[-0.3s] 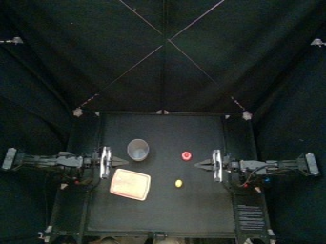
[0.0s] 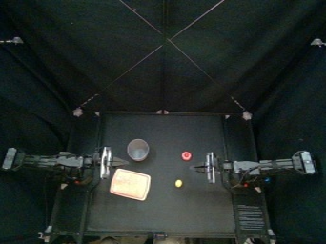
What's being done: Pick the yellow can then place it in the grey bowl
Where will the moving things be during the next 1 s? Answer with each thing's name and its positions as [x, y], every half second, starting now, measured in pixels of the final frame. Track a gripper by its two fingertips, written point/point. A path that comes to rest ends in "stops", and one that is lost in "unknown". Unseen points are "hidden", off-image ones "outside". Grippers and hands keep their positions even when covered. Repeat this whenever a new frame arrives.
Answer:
right gripper: [189, 168]/[189, 168] [180, 171]/[180, 170] [182, 181]/[182, 168]

